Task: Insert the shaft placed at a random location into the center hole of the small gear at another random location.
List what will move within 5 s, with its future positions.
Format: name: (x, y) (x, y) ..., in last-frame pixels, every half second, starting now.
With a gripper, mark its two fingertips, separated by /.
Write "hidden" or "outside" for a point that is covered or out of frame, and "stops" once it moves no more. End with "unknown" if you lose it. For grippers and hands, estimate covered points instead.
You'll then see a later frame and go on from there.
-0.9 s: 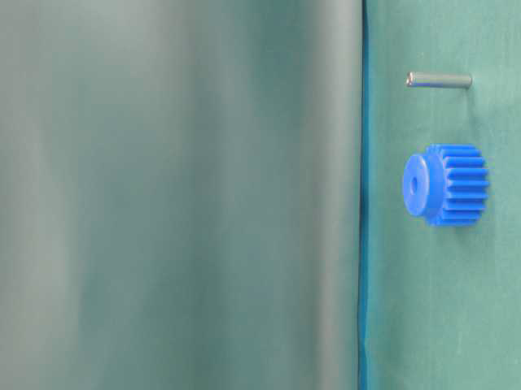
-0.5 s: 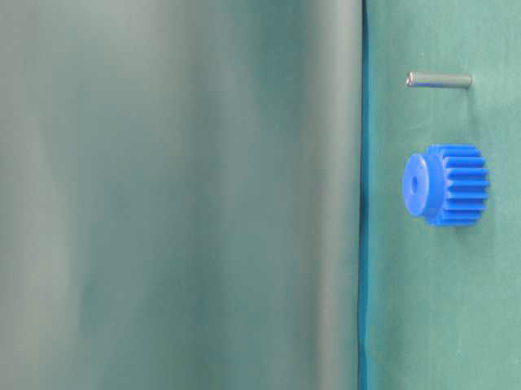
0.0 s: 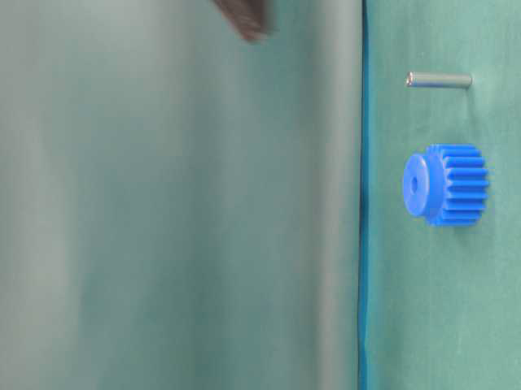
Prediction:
silver metal shaft: (439, 80) (439, 80) (439, 80) (409, 83) (374, 87) (348, 125) (345, 193) (379, 195) (386, 195) (362, 192) (376, 188)
black and white robot gripper: (262, 37)/(250, 38) (402, 92)/(377, 89) (421, 92)/(408, 89) (390, 96)/(381, 93) (354, 99)/(347, 97) (328, 137)/(321, 135) (325, 208)/(319, 204) (362, 213)/(355, 208) (368, 213)/(361, 208) (344, 209)/(337, 204) (358, 204)/(351, 200)

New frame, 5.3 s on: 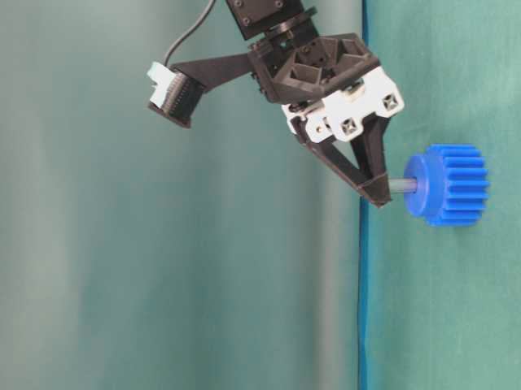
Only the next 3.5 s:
silver metal shaft: (401, 186) (415, 185) hidden hidden hidden (437, 185) stops
black and white robot gripper: (383, 202)/(375, 198) (397, 202)/(390, 197) (410, 201)/(403, 196) (414, 206)/(397, 194) (355, 203)/(336, 188) (261, 170)/(253, 160) (239, 44)/(230, 46) outside

